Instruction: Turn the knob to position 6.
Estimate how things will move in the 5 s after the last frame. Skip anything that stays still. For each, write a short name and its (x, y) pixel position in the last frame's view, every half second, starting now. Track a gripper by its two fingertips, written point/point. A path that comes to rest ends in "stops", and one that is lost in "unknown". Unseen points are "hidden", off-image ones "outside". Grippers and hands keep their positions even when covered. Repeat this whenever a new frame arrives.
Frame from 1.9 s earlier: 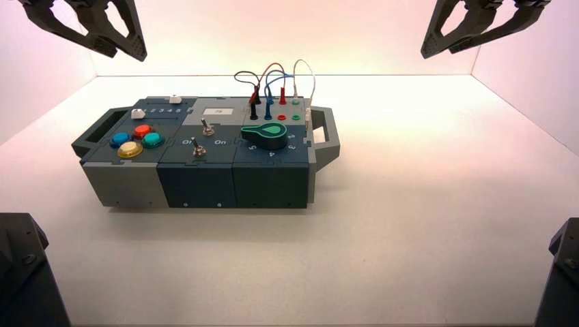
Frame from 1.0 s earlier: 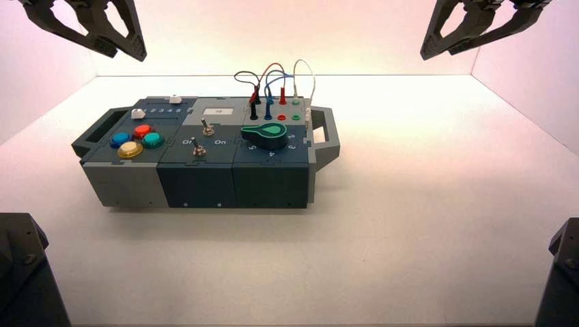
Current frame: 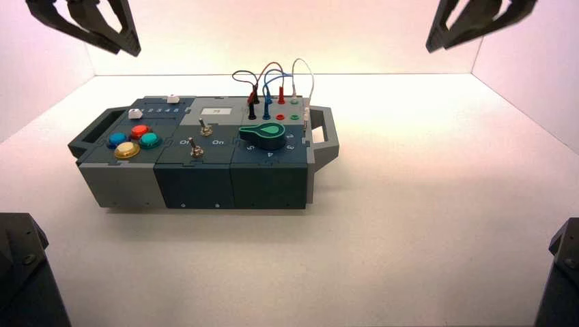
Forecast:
robot's left gripper: (92, 42)/(139, 49) (99, 41)/(143, 48) (96, 40)/(140, 47) (89, 34)/(127, 39) (72, 17)/(113, 20) (67, 10)/(109, 13) stops
robot's right gripper: (432, 40)/(469, 38) (349, 21)/(371, 21) (258, 90)/(273, 85) (244, 119)/(246, 118) (235, 137)/(237, 136) (234, 138)/(235, 137) (235, 138)/(236, 138) (243, 131)/(244, 130) (241, 122)/(242, 122) (257, 93)/(259, 92) (264, 109)/(265, 109)

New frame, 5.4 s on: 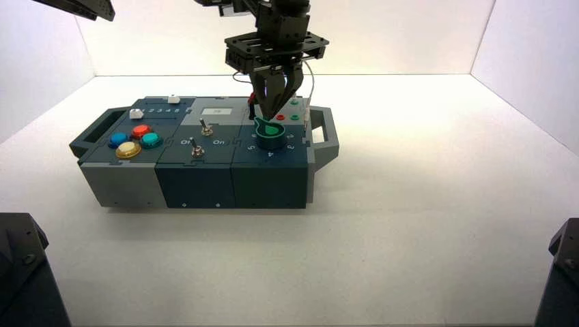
robot's right gripper: (265, 116)/(266, 115) (260, 120)/(261, 120) (254, 109)/(255, 109) (240, 118)/(241, 117) (244, 124)/(245, 124) (245, 130)/(245, 130) (241, 124)/(241, 124) (244, 125)/(244, 125) (237, 106)/(238, 106) (260, 39)/(272, 37) (361, 1)/(415, 1)

